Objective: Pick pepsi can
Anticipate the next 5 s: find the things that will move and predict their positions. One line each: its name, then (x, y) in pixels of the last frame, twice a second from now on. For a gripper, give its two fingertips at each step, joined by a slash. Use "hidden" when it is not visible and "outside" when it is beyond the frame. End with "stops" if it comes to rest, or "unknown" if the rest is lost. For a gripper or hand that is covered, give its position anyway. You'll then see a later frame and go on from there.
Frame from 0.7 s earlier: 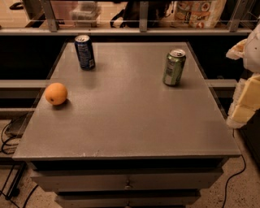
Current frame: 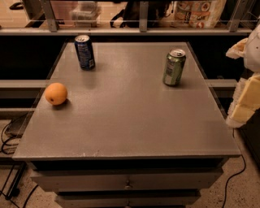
robot gripper: (231, 124)/(227, 54) (216, 114)/(216, 48) (200, 104)/(205, 42) (185, 96)/(194, 37) (171, 91)/(183, 34) (158, 86)/(171, 32) (141, 80)/(155, 31) (122, 73)/(138, 30) (113, 71)/(131, 31) (107, 70)/(125, 32) (95, 69)/(113, 33)

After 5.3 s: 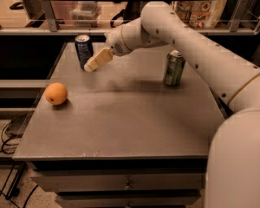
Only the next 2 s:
blue pepsi can: (85, 52) (85, 52) (82, 53) (83, 50) (91, 39)
robot gripper: (87, 69)/(105, 35) (75, 66)/(93, 34) (67, 64)/(82, 36) (71, 51)/(80, 36) (79, 38)/(86, 24)

